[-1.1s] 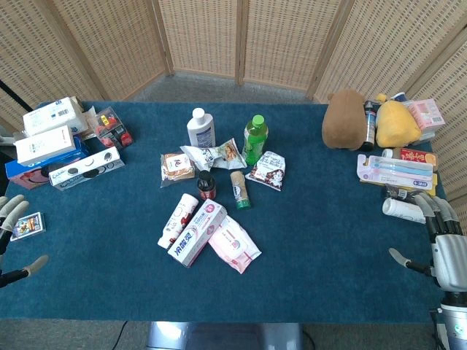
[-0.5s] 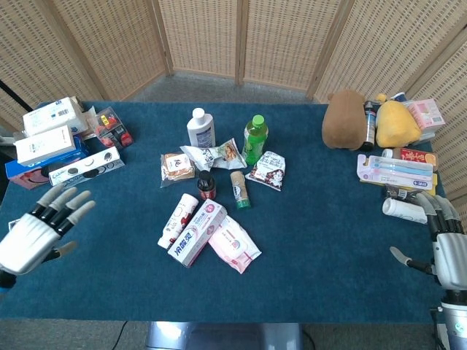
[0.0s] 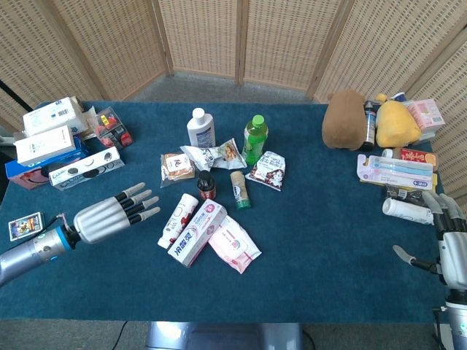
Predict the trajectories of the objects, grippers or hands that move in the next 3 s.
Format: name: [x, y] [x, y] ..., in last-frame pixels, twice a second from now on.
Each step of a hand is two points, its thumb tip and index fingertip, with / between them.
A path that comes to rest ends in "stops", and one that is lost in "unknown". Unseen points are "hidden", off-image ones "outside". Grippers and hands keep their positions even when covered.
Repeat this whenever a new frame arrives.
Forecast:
white bottle with pink label: [178, 221] [178, 221] [179, 222] [180, 222] [181, 222] [176, 224] [163, 209]
left robot hand: [134, 222]/[160, 209] [156, 222]/[184, 212] [166, 222]/[193, 211] [168, 222]/[196, 211] [171, 224]/[201, 211] [170, 224]/[194, 215] [158, 210]/[174, 204]
right robot hand: [394, 246]/[422, 192] [395, 246]/[426, 191] [398, 245]/[433, 190] [398, 245]/[432, 190] [399, 245]/[434, 190] [399, 244]/[435, 190] [397, 246]/[431, 190]

